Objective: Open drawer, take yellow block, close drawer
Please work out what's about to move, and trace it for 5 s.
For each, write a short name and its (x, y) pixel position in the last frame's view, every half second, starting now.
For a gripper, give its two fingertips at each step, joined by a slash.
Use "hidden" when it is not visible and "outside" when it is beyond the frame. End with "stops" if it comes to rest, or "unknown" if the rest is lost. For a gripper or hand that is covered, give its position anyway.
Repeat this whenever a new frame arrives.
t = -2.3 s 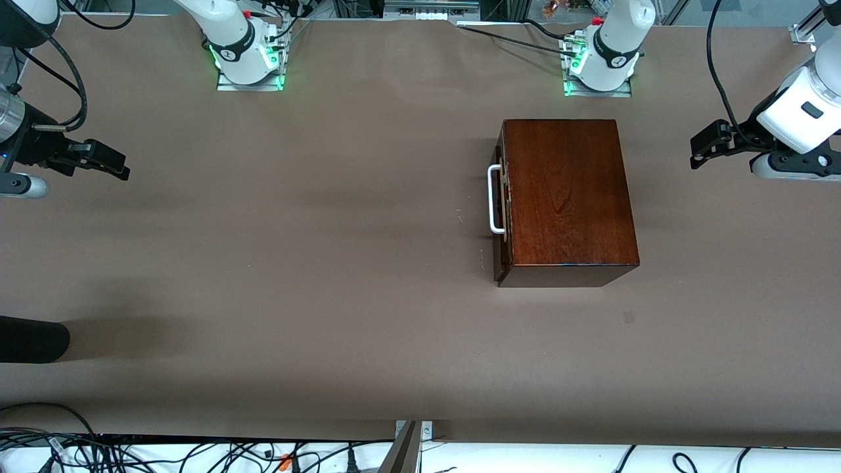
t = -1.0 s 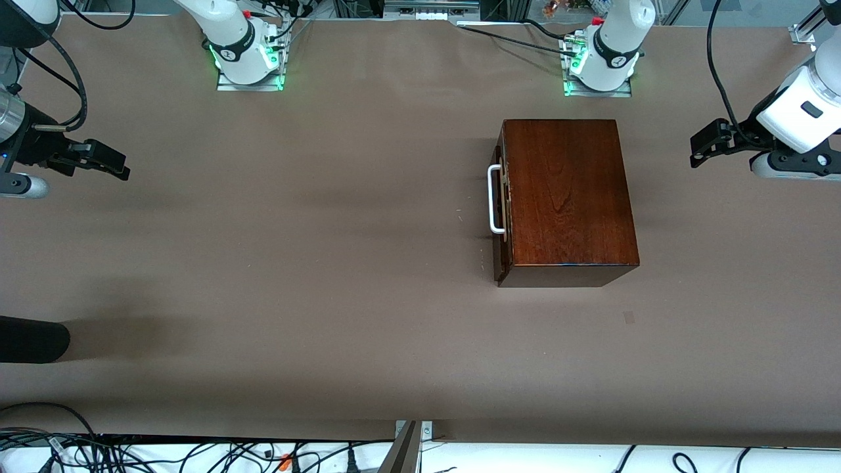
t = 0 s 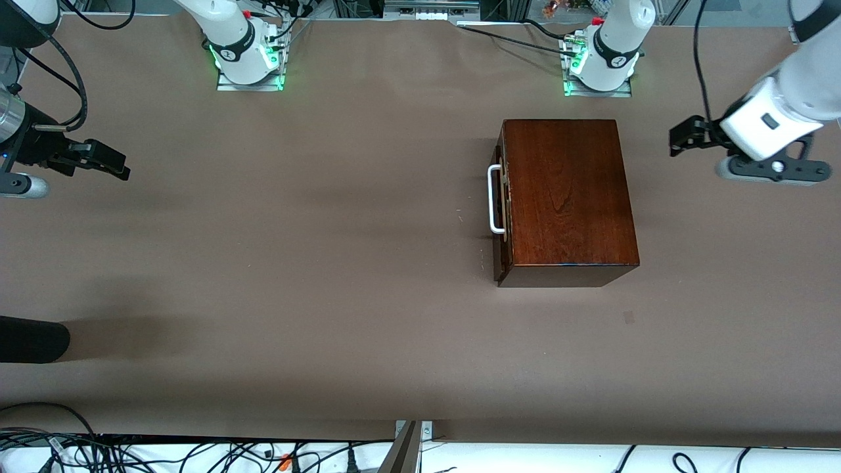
wooden drawer with white handle: (556, 201) (556, 201) (556, 201) (556, 201) (556, 201) (556, 201) (556, 201) (556, 201) (551, 201) (540, 201) (534, 201)
robot's left gripper: (672, 150)/(725, 155) (614, 157)/(664, 166) (521, 167)/(568, 172) (461, 181)/(503, 180) (457, 196)/(494, 193) (463, 201)/(500, 198) (462, 201)/(497, 198) (459, 201)/(494, 199) (453, 202)/(487, 199) (439, 202)/(475, 199) (432, 202)/(468, 200)

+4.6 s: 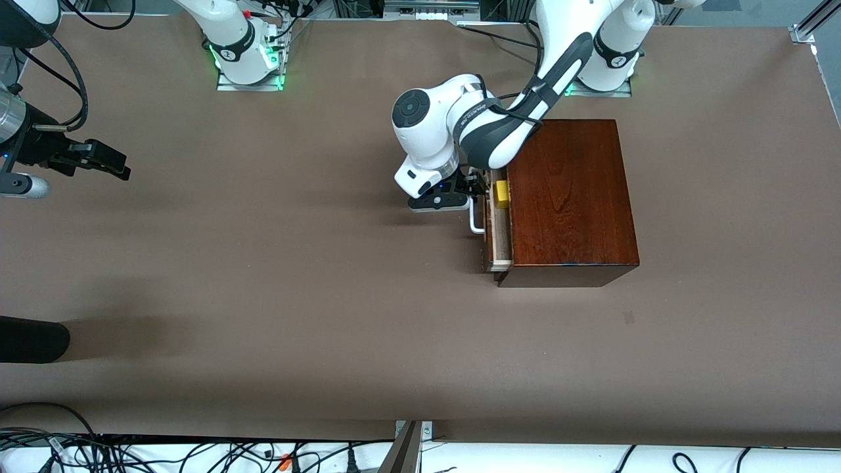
wooden drawer with white handle: (539, 201) (534, 201) (529, 201) (524, 201) (519, 201) stops
yellow block: (506, 193) (501, 193) (497, 193) (492, 193) (488, 193) stops
robot's left gripper: (438, 201)/(473, 199) (431, 202)/(467, 200) (428, 203)/(464, 200) (419, 200)/(455, 199) (416, 200)/(452, 199) (421, 195)/(460, 193) (497, 193)/(545, 189) (610, 188)/(664, 189) (697, 190)/(749, 193) (704, 176)/(755, 182) (702, 168)/(755, 174)
robot's right gripper: (77, 172)/(127, 176) (77, 172)/(127, 176) (77, 172)/(127, 176) (77, 172)/(127, 176) (77, 172)/(127, 176) (75, 172)/(125, 176) (78, 172)/(128, 175) (168, 158)/(213, 167) (297, 136)/(331, 162) (404, 121)/(421, 156) (471, 135)/(471, 172)

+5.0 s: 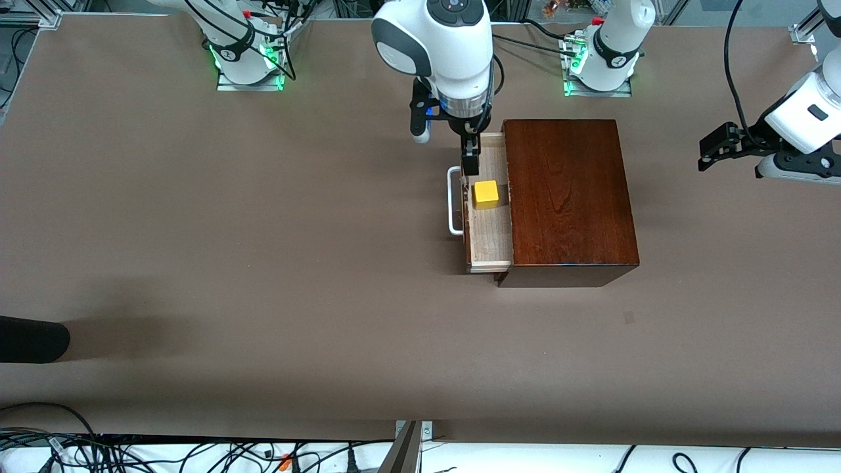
yellow block: (485, 193) (485, 193) (485, 193) (485, 193) (485, 189) (485, 179) (438, 160) (295, 197) (180, 223) (213, 245) (238, 262)
robot's left gripper: (702, 167)/(755, 173) (703, 166)/(756, 170) (703, 166)/(756, 170) (703, 166)/(756, 170) (703, 166)/(756, 170) (703, 166)/(756, 170) (698, 163)/(751, 168) (632, 141)/(681, 159) (513, 131)/(550, 162) (431, 160)/(448, 199) (437, 182)/(432, 219)
robot's right gripper: (472, 136)/(472, 173) (483, 155)/(484, 189) (482, 166)/(483, 199) (482, 171)/(483, 204) (482, 182)/(483, 201) (482, 172)/(482, 192) (437, 150)/(444, 172) (277, 188)/(295, 207) (162, 223)/(185, 232) (202, 251)/(222, 254) (228, 263)/(247, 265)

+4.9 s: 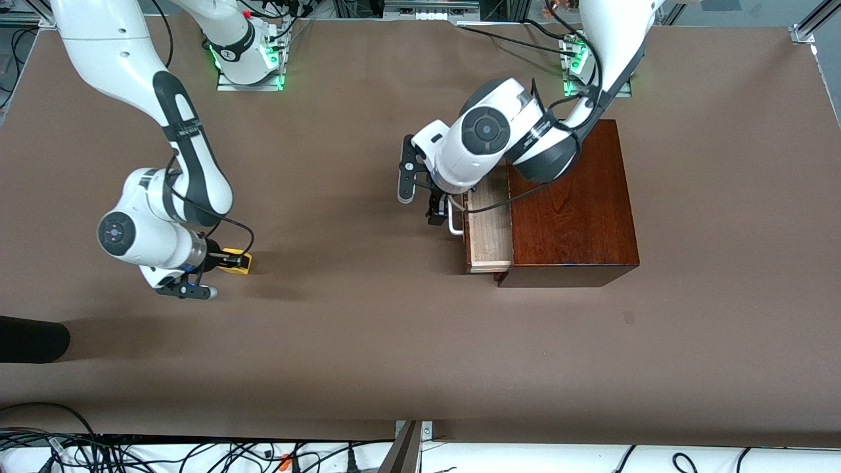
wooden drawer with white handle: (516, 201) (522, 201) (529, 201) (541, 201) (553, 201) stops
robot's left gripper: (431, 176)/(430, 214) (445, 186)/(439, 221) (465, 184)/(459, 220) (484, 184)/(479, 221) (488, 184)/(483, 221) (488, 184)/(484, 221) (481, 177)/(482, 218) (511, 162)/(534, 200) (586, 172)/(628, 202) (683, 181)/(738, 195) (712, 162)/(766, 164)
robot's right gripper: (224, 262)/(243, 264) (234, 265)/(253, 267) (228, 268)/(259, 268) (201, 251)/(237, 250) (137, 213)/(181, 210) (78, 182)/(130, 181) (68, 178)/(119, 178) (65, 176)/(117, 176) (67, 173)/(119, 175) stops

